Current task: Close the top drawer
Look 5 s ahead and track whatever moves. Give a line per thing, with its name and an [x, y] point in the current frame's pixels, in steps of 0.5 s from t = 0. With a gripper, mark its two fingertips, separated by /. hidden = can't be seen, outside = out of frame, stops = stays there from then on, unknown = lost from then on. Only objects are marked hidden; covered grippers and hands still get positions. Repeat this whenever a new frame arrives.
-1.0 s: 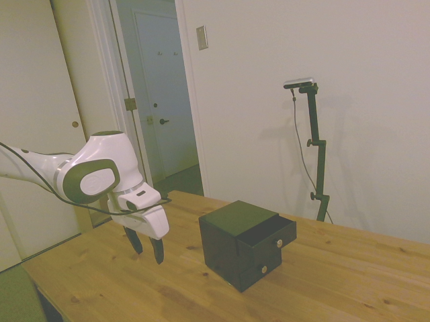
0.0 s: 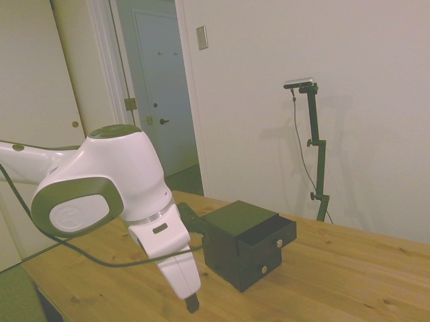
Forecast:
black drawer with gold knob: [255, 235] [255, 235] [255, 235] [255, 235] [255, 235] [248, 232] [246, 230] [244, 229] [242, 228] stops
gripper: [192, 301]/[176, 275] outside/[231, 293] outside/[290, 288] [362, 293]/[322, 262] [335, 277]/[303, 254] [302, 264]/[276, 245] [296, 261]/[271, 242] [287, 253]/[270, 241] [274, 244]/[268, 240] [267, 241]/[267, 241] [267, 241]/[267, 241]

